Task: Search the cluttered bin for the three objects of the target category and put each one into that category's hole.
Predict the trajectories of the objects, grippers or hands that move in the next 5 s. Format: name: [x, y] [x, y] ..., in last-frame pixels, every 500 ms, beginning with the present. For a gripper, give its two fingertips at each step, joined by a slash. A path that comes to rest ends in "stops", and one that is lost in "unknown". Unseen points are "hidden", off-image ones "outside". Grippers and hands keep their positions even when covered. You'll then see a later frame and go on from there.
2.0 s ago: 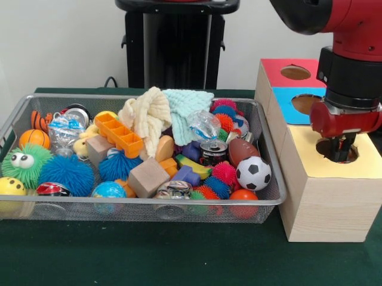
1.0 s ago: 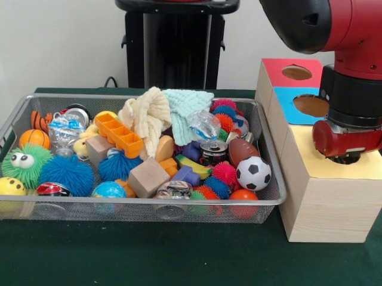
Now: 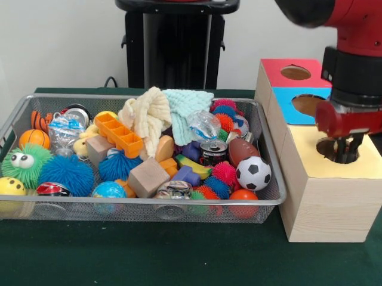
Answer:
gripper: [340, 174]/[340, 174] [351, 143]/[351, 143] [366, 124]/[366, 124] [368, 120]/[368, 120] [355, 135]/[355, 135] [343, 144]/[343, 144] [345, 144]/[345, 144] [345, 145]/[345, 145] [347, 149]/[347, 149] stops

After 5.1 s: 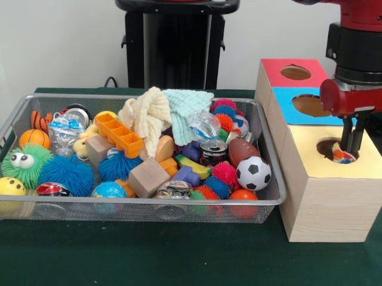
gripper: [348, 152]/[348, 152] [340, 154]/[340, 154] [345, 150]/[345, 150] [350, 148]/[350, 148] [350, 149]/[350, 149] [346, 153]/[346, 153] [343, 154]/[343, 154] [329, 160]/[329, 160] [320, 167]/[320, 167] stops

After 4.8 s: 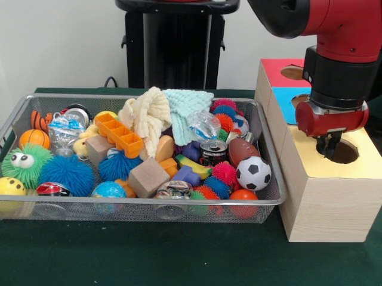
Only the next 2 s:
gripper: [320, 168]/[320, 168] [324, 156]/[324, 156] [339, 131]/[339, 131] [348, 117]/[348, 117] [353, 109]/[353, 109]

